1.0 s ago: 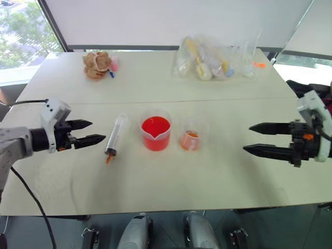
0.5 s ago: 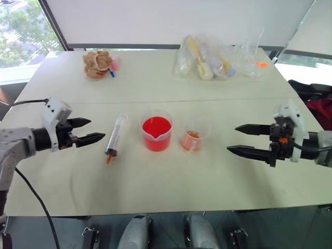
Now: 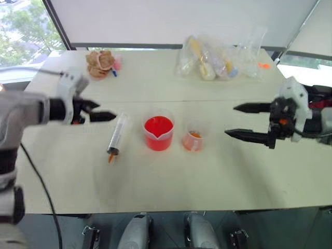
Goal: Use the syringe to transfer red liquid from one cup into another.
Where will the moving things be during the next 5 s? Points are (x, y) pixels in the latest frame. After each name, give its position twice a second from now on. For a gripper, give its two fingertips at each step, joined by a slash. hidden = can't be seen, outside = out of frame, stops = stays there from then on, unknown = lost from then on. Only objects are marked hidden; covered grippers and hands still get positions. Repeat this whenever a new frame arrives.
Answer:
clear syringe with orange tip: (116, 136) (116, 136) (116, 135) (116, 132) (145, 64) (166, 67) (165, 77) (161, 89) (162, 94) stops
left gripper: (101, 105)/(117, 116) (104, 108)/(120, 116) (111, 116)/(125, 122) (118, 122)/(128, 125) (149, 51)/(159, 57) (168, 51)/(180, 58) (167, 60)/(179, 70) (162, 72)/(174, 82) (161, 81)/(173, 90) stops
right gripper: (233, 108)/(224, 132) (216, 105)/(209, 133) (215, 102)/(206, 131) (217, 100)/(206, 128) (239, 32)/(214, 61) (227, 2)/(196, 26) (200, 12)/(177, 43) (176, 35)/(164, 55) (165, 59)/(163, 64) (165, 53)/(163, 59) (174, 41)/(166, 56)

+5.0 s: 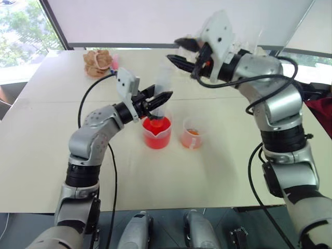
clear syringe with orange tip: (162, 92) (161, 84) (201, 56) (212, 78) (212, 86) (209, 88) (214, 92) (212, 95) (206, 62) (173, 45) (140, 109)
left gripper: (161, 84)/(173, 92) (160, 74)/(172, 82) (199, 47)/(216, 57) (209, 71)/(225, 82) (209, 77)/(225, 89) (205, 80)/(221, 91) (210, 83)/(227, 94) (209, 83)/(225, 94) (205, 44)/(222, 51) (172, 23)/(188, 26) (140, 93)/(153, 97)
right gripper: (174, 41)/(166, 56) (211, 37)/(196, 60) (270, 4)/(244, 26) (264, 7)/(238, 33) (247, 26)/(225, 52) (225, 46)/(223, 53) (230, 53)/(228, 60) (225, 62)/(222, 68) (244, 63)/(233, 77) (249, 73)/(235, 91) (220, 97)/(213, 118)

